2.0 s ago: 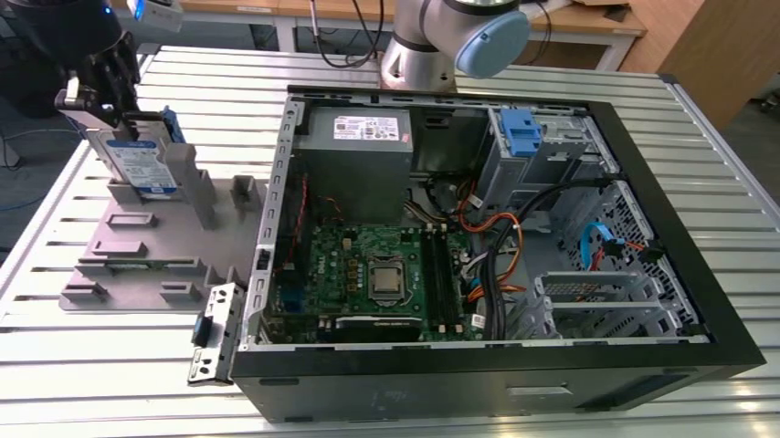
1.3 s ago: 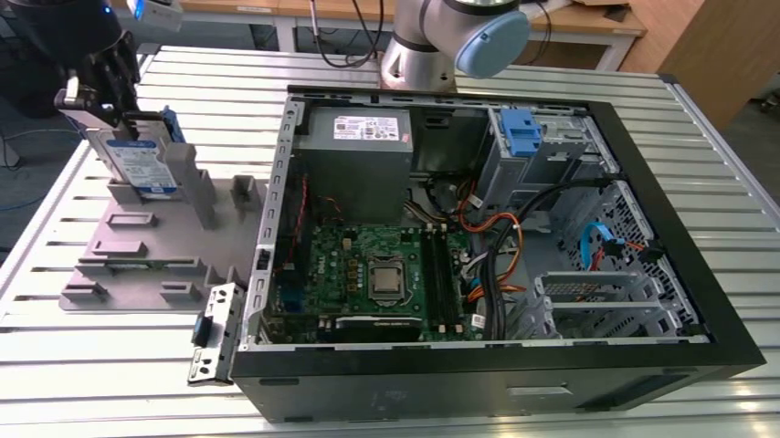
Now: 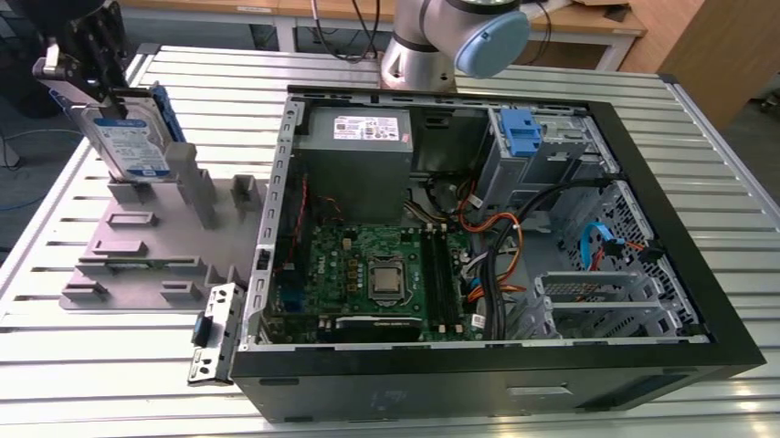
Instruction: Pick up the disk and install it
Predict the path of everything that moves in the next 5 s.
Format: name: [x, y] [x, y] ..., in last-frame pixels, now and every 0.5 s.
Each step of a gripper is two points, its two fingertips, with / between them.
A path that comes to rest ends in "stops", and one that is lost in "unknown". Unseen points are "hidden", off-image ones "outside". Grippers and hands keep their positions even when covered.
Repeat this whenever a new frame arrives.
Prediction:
hard disk in blue caddy: [127, 140] [127, 140] [127, 139] [126, 138] [126, 137] [123, 131] [120, 124] [115, 115] [113, 110] [111, 107] [110, 103]
gripper: [117, 104]/[110, 119] [117, 104]/[110, 118] [117, 104]/[110, 118] [117, 103]/[110, 118] [116, 102]/[109, 117] [113, 95]/[105, 110] [107, 85]/[99, 100] [102, 76]/[94, 91] [99, 70]/[90, 85] stops

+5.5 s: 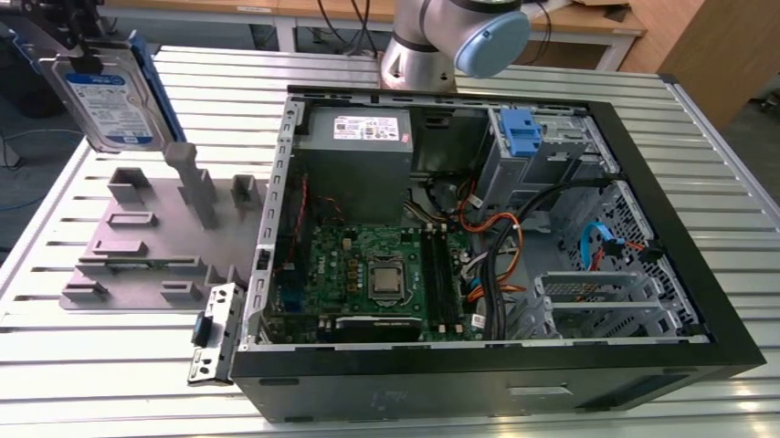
hard disk in blue caddy: [108, 100] [108, 98] [107, 96] [106, 94] [103, 89] [100, 82] [97, 79] [97, 77] [96, 75] [94, 71] [93, 68]
gripper: [93, 59]/[84, 74] [91, 56]/[82, 70] [91, 55]/[82, 70] [89, 53]/[80, 67] [86, 46]/[76, 61] [82, 38]/[72, 53] [81, 36]/[71, 51] [80, 35]/[70, 49] [78, 32]/[68, 47] [76, 28]/[65, 42] [74, 23]/[63, 38]

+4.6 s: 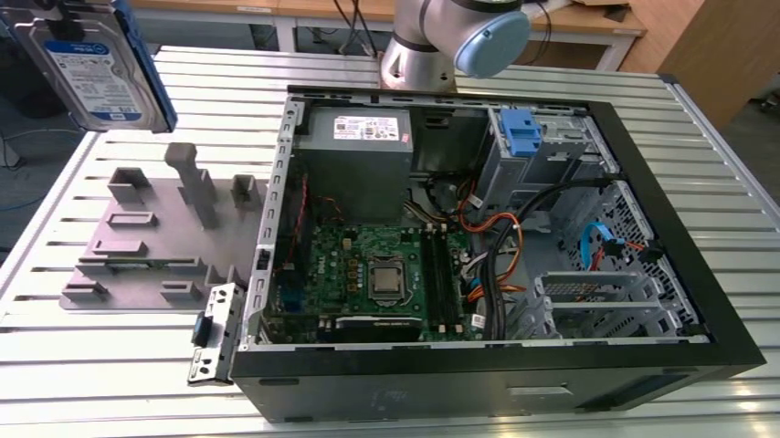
hard disk in blue caddy: [94, 71] [92, 68] [91, 66] [90, 64] [90, 63] [89, 61] [89, 60] [87, 56] [85, 51] [83, 47] [82, 45]
gripper: [75, 26]/[65, 41] [74, 23]/[63, 38] [73, 22]/[62, 37] [71, 19]/[61, 34] [69, 15]/[58, 30] [69, 14]/[58, 28] [68, 13]/[57, 28] [66, 9]/[55, 23] [63, 3]/[51, 17] outside/[47, 11] outside/[47, 9]

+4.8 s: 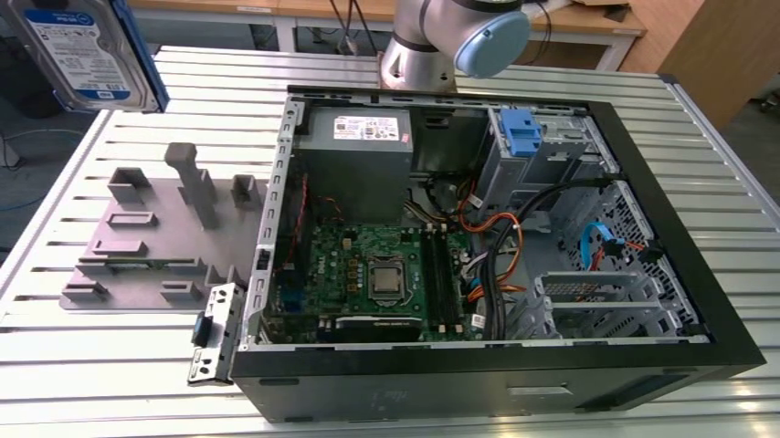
hard disk in blue caddy: [82, 45] [82, 44] [80, 41] [79, 39] [78, 37] [77, 34] [76, 32] [75, 30] stops
gripper: outside/[47, 10] outside/[46, 9] outside/[44, 6] outside/[42, 2] outside outside outside outside stops

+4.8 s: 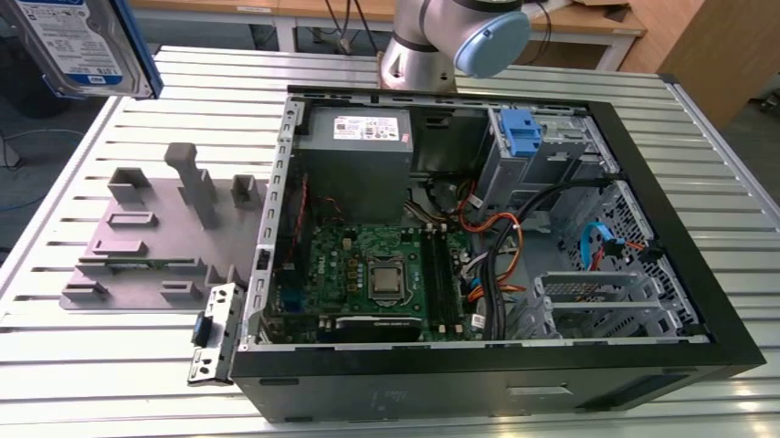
hard disk in blue caddy: [74, 27] [73, 25] [72, 22] [71, 18] [70, 17] [71, 17] [74, 17] [78, 17] [85, 17] [93, 18] [103, 18]

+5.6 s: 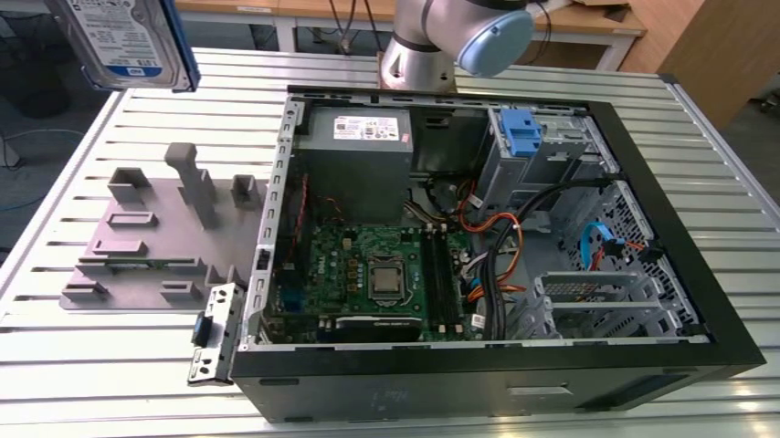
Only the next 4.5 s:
hard disk in blue caddy: [115, 18] [121, 19] [128, 19] [135, 19] [140, 19] [143, 19] [145, 20] [149, 20] [153, 20] [158, 21]

